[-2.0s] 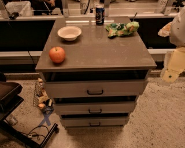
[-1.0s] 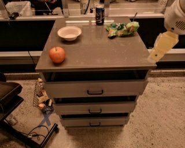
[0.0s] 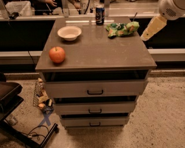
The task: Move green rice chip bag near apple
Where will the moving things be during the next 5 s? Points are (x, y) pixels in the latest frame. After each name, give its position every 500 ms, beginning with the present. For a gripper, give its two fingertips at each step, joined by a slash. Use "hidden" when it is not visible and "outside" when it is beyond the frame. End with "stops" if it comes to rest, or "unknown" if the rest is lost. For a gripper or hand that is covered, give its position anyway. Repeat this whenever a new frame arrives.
robot gripper: (143, 39)/(143, 34) (134, 38)/(134, 32) (127, 34)/(128, 28) (127, 33)/(127, 26) (123, 34)/(123, 27) (117, 34)/(118, 27) (114, 35)/(116, 27) (116, 36)/(117, 28) (117, 37)/(118, 29) (118, 36)/(118, 28) (118, 34)/(119, 29)

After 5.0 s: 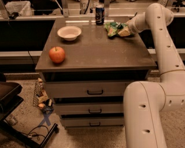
green rice chip bag: (121, 29) (121, 28) (120, 27) (122, 24) (125, 20) (130, 17) (132, 15) (127, 21) (120, 30) (111, 36) (103, 35)
robot gripper: (118, 34)/(119, 29) (118, 33)/(118, 29) (117, 32)/(117, 27) (120, 27)/(120, 23) (122, 23)/(122, 18) (127, 20)/(127, 15) (130, 19)/(129, 14) (125, 25)/(124, 20) (117, 33)/(117, 28) (109, 39)/(108, 34) (101, 38)/(101, 33)

